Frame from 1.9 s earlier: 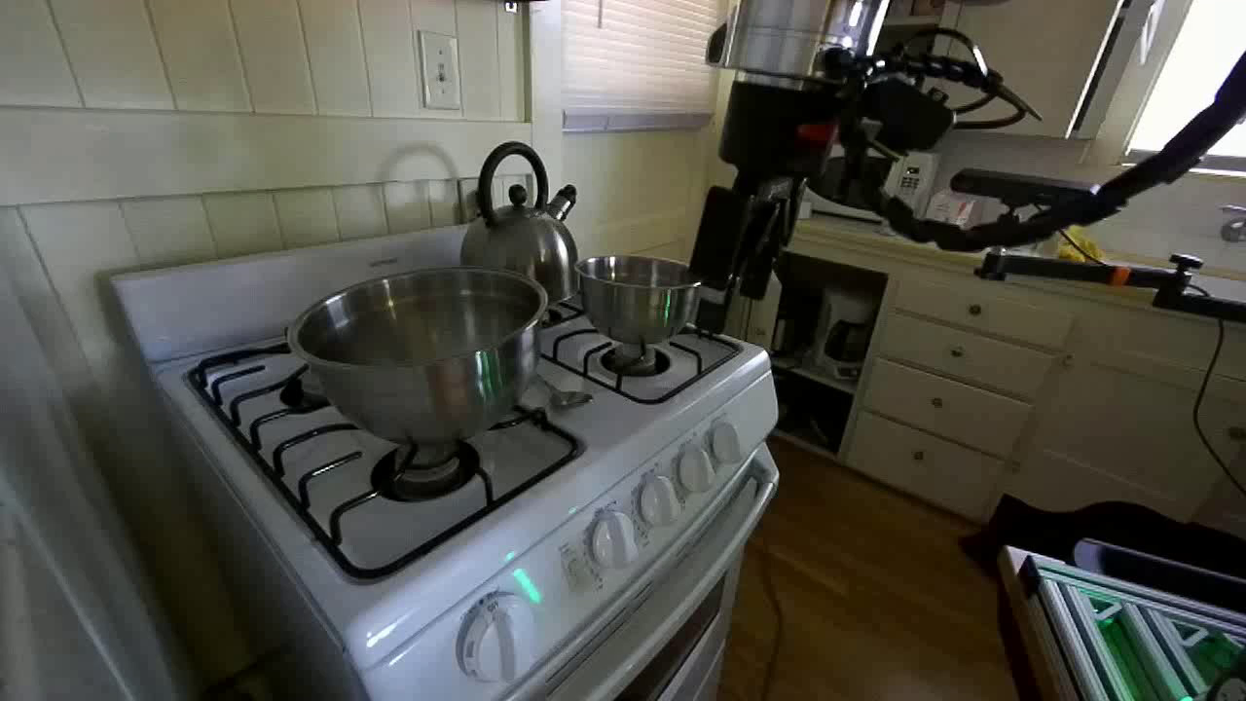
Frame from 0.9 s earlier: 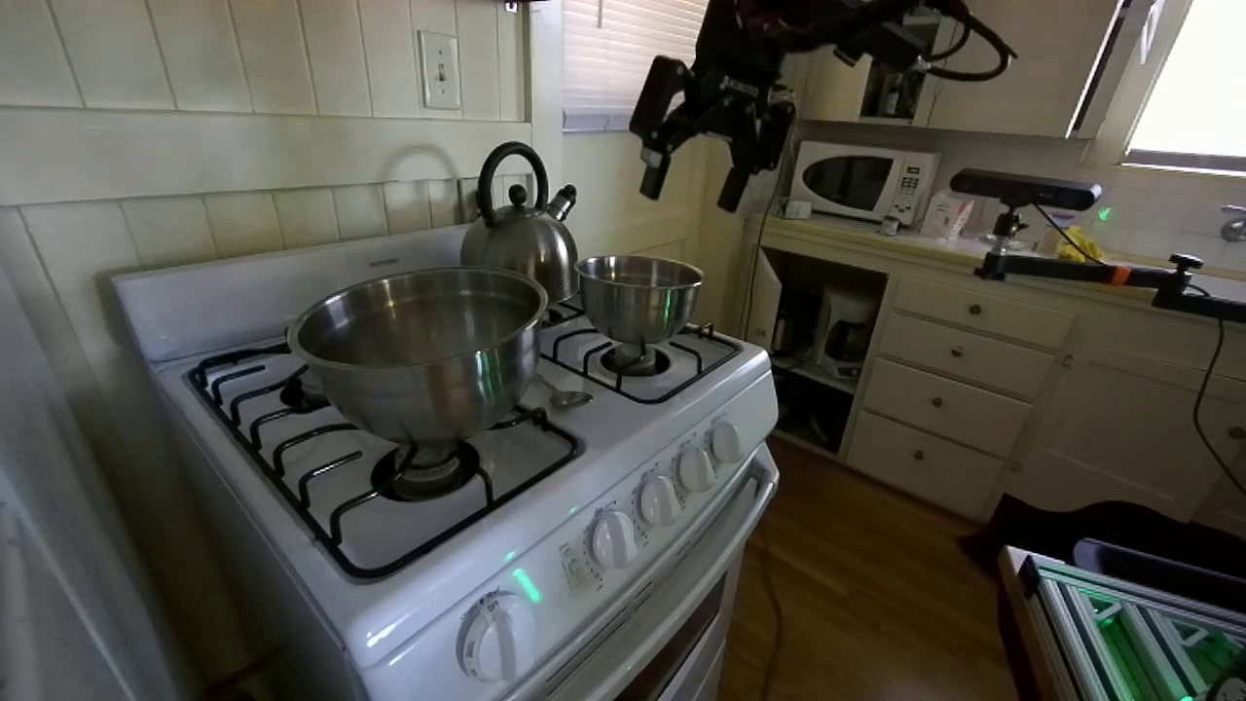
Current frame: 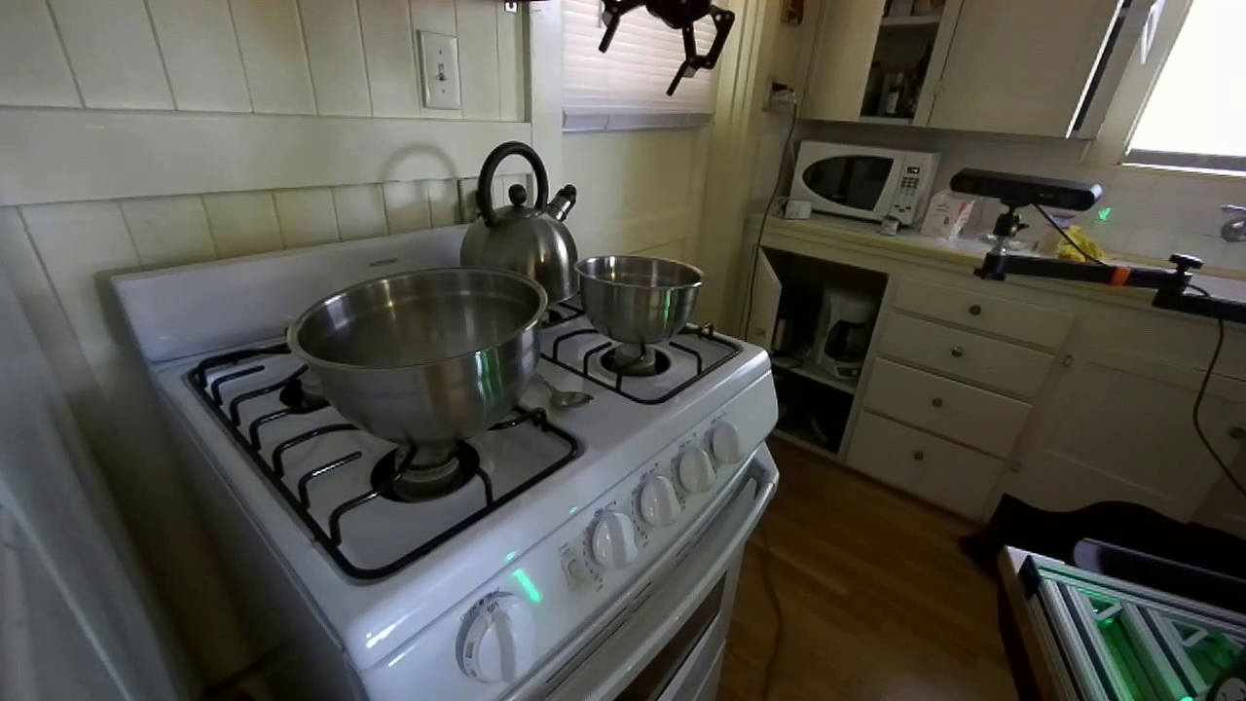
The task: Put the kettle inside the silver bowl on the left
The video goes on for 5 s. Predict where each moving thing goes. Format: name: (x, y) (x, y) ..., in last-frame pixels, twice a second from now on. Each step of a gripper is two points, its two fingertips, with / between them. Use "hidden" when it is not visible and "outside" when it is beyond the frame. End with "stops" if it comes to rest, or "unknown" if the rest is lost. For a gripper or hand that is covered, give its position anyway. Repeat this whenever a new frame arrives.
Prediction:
steel kettle with black handle: (520, 240) (520, 240) (520, 240) (520, 240) (520, 240) (520, 240) (520, 240) (520, 240) (516, 232) (509, 219) (501, 206)
gripper: (668, 95)/(606, 56) (662, 95)/(600, 57) (633, 102)/(582, 64) (601, 127)/(555, 91) (586, 136)/(540, 102) (577, 131)/(530, 95) (548, 156)/(504, 116) (535, 174)/(494, 136) (518, 168)/(501, 152) (514, 163)/(504, 155) (500, 139)/(490, 129)

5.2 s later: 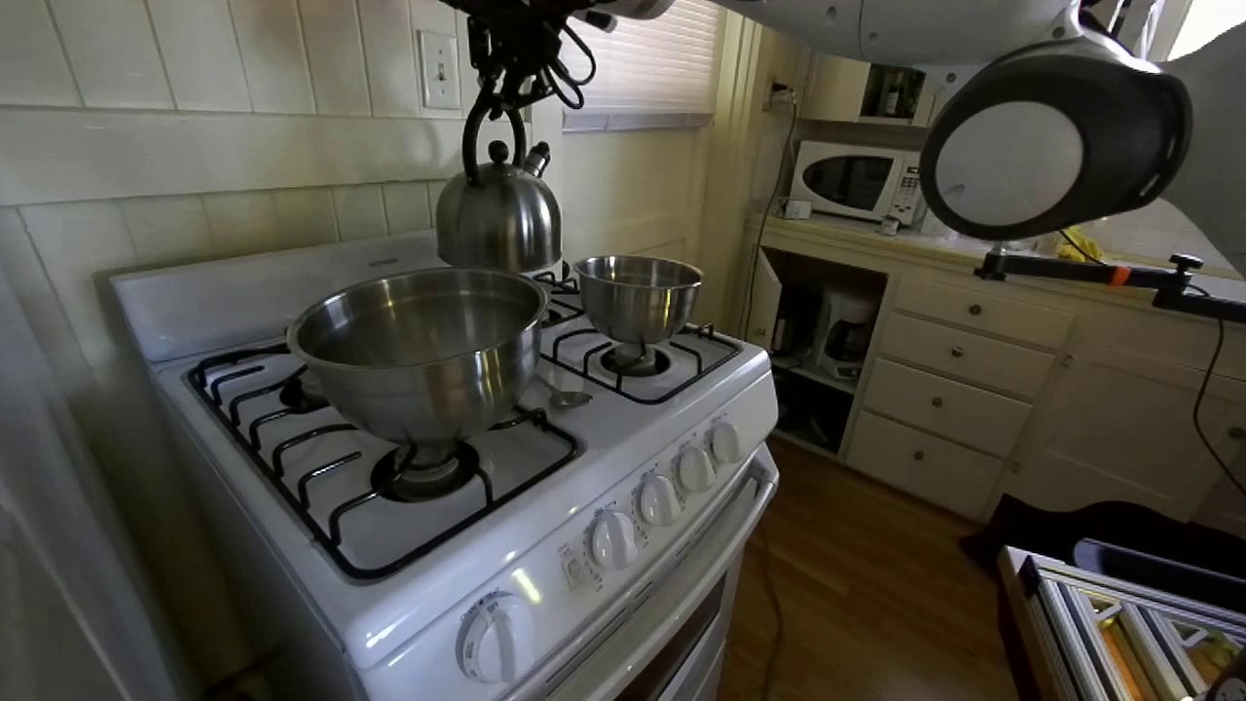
steel kettle with black handle: (498, 201) (484, 145) (464, 79) (429, 36) (383, 32) (371, 64) (382, 114) (393, 172) (394, 202) (393, 220) (401, 240)
gripper: (494, 117)/(483, 107) (491, 52)/(476, 41) outside outside outside outside outside (368, 9)/outside (351, 19)/outside (349, 38)/(317, 17) (353, 65)/(322, 47)

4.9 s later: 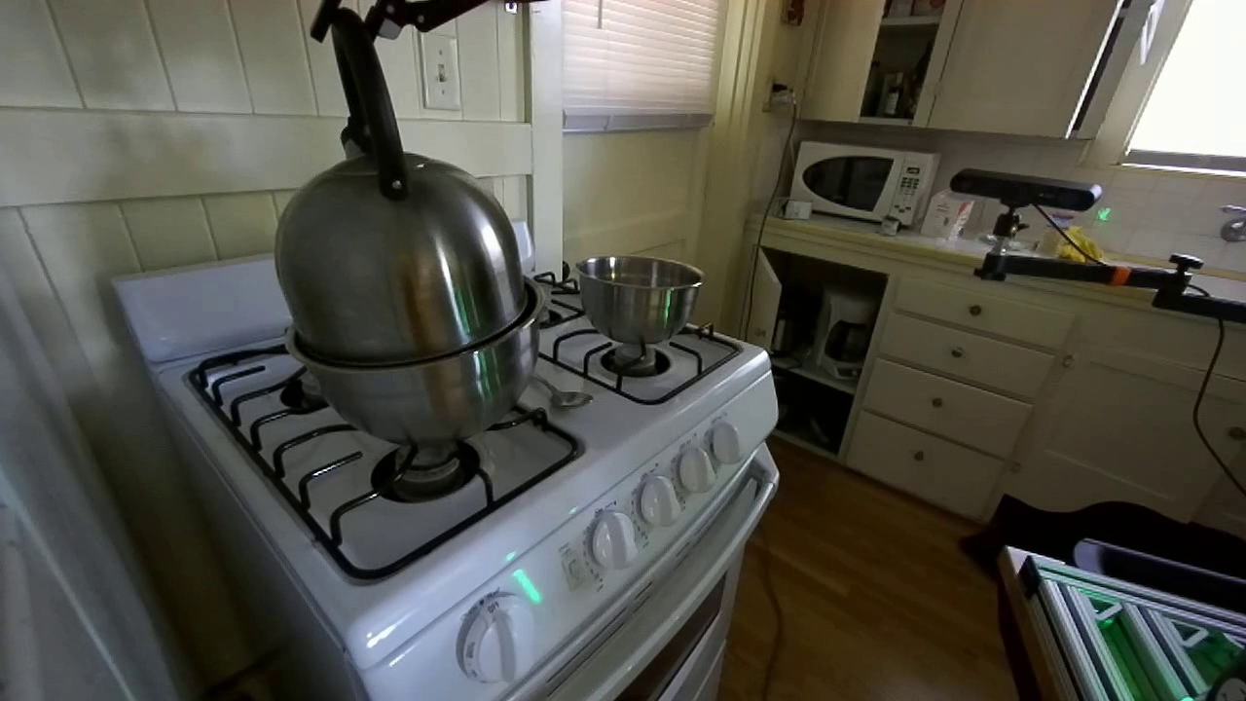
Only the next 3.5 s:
steel kettle with black handle: (399, 236) (405, 252) (407, 263) (410, 274) (413, 281) stops
gripper: (353, 59)/(322, 41) (357, 85)/(326, 68) (362, 107)/(332, 91) (365, 121)/(335, 107) (369, 133)/(340, 119) (372, 134)/(330, 114) (397, 100)/(283, 36) unknown

